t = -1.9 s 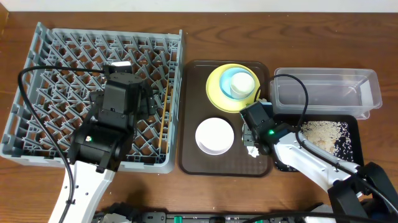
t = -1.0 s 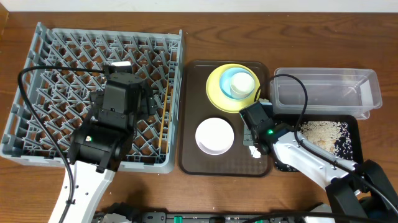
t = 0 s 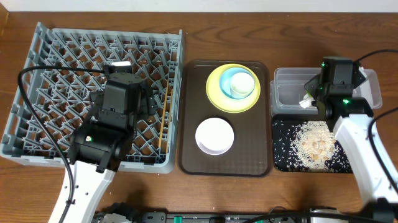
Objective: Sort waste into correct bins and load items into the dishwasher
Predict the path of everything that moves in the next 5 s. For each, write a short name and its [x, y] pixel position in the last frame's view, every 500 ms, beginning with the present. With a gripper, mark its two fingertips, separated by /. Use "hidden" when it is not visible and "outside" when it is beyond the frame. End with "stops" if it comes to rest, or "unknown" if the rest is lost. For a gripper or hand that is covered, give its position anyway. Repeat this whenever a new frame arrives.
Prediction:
yellow-green snack wrapper: [325, 90] [305, 94] stops
white paper napkin: [331, 89] [323, 98] stops
white cup: [242, 85] [242, 85] [242, 85] hidden hidden hidden hidden [251, 49] [220, 68] [208, 74] [208, 75]
left gripper: [151, 103]/[96, 99] [151, 103]/[96, 99] [151, 103]/[96, 99] [151, 103]/[96, 99] [151, 103]/[96, 99] [151, 103]/[96, 99] [180, 94]/[139, 81] [209, 84]/[182, 63] [215, 90]/[193, 65] [218, 95]/[197, 67] [211, 92]/[194, 72]
right gripper: [313, 91]/[318, 88] [309, 87]/[333, 81] [271, 82]/[277, 64] [235, 93]/[245, 83] [235, 94]/[241, 89] [235, 85]/[240, 81] [250, 71]/[253, 68] [264, 57]/[266, 54] [236, 76]/[238, 72] [225, 82]/[228, 78] [232, 78]/[232, 71]

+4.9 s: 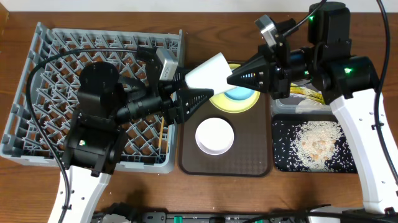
white cup: [210, 75] [200, 74] [152, 70] [146, 74] [141, 82] [138, 91] [139, 95] [140, 98] stops
left gripper: [213, 92]/[195, 71] [203, 89]/[188, 73] [157, 83]/[141, 71] [151, 78]/[133, 74] [148, 82]/[129, 80] [146, 87]/[126, 87] [148, 86]/[125, 87] [149, 86]/[124, 87] [143, 76]/[103, 73] [134, 70]/[92, 73] [132, 69]/[90, 73]
right gripper: [227, 81]/[229, 77] [251, 66]/[246, 46] [297, 46]/[299, 42] [311, 60]/[321, 53] [315, 63]/[326, 56] stops

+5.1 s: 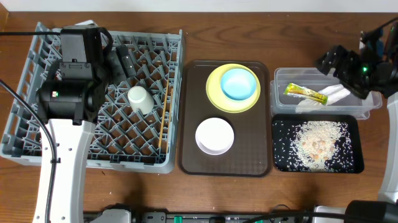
left gripper: [132, 69]/[90, 73] [132, 69]/[90, 72] [133, 82]/[90, 82] [134, 86]/[90, 86] [134, 87]/[90, 87] [153, 97]/[113, 92] [197, 128]/[175, 108] [226, 143]/[210, 124] [233, 153]/[218, 138] [228, 155]/[219, 145] [227, 155]/[222, 150]
right gripper: [317, 66]/[330, 56] [303, 78]/[314, 62] [240, 113]/[239, 77] [205, 152]/[211, 125] [199, 160]/[208, 143] [229, 114]/[233, 91] [312, 93]/[321, 72] [337, 91]/[348, 70] stops

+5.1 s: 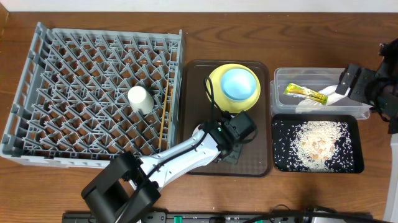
pinkish-white bowl: [210, 141] [200, 133] [177, 97] [166, 115] [157, 123] [140, 130] [132, 140] [128, 142] stops
left gripper: [226, 155]/[222, 151] [215, 143]/[211, 138] [183, 98]/[179, 93] [168, 107]/[166, 103] [156, 113]/[154, 110] [139, 115]/[137, 112] [124, 121]/[122, 115] [116, 125]/[114, 113] [131, 131]/[120, 122] [128, 135]/[112, 134] [128, 138]/[112, 141]

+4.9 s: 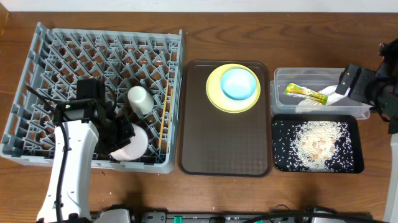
light blue bowl: [238, 84] [238, 84] [238, 84] [238, 84] hidden [238, 84] [238, 84] [226, 85] [195, 54] [163, 22] [154, 35]
left gripper: [129, 139]/[113, 142] [119, 128]/[107, 128] [136, 101]/[121, 87] [184, 89]/[168, 78] [234, 94]/[218, 83] [257, 103]/[241, 90] [251, 103]/[243, 93] [240, 101]/[236, 97] [206, 62]/[202, 58] [173, 24]/[168, 19] [157, 32]/[154, 28]
right gripper: [339, 92]/[349, 69] [339, 92]/[349, 69] [338, 90]/[347, 69] [334, 95]/[337, 77] stops

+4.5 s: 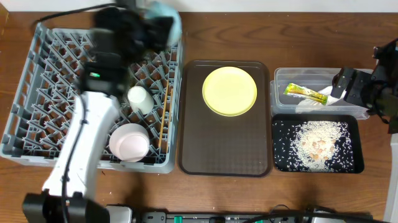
light blue bowl: [163, 22] [154, 35] [146, 48] [137, 61] [136, 61] [135, 62] [134, 62] [133, 64] [132, 68] stops
left gripper: [173, 24]/[168, 19] [157, 32]/[154, 28] [142, 40]/[140, 36] [126, 48]/[126, 45] [131, 46]/[128, 41] [135, 43]/[131, 37] [141, 54]/[133, 46] [143, 64]/[130, 52] [150, 66]/[130, 55] [177, 79]/[157, 68] [217, 100]/[203, 87]

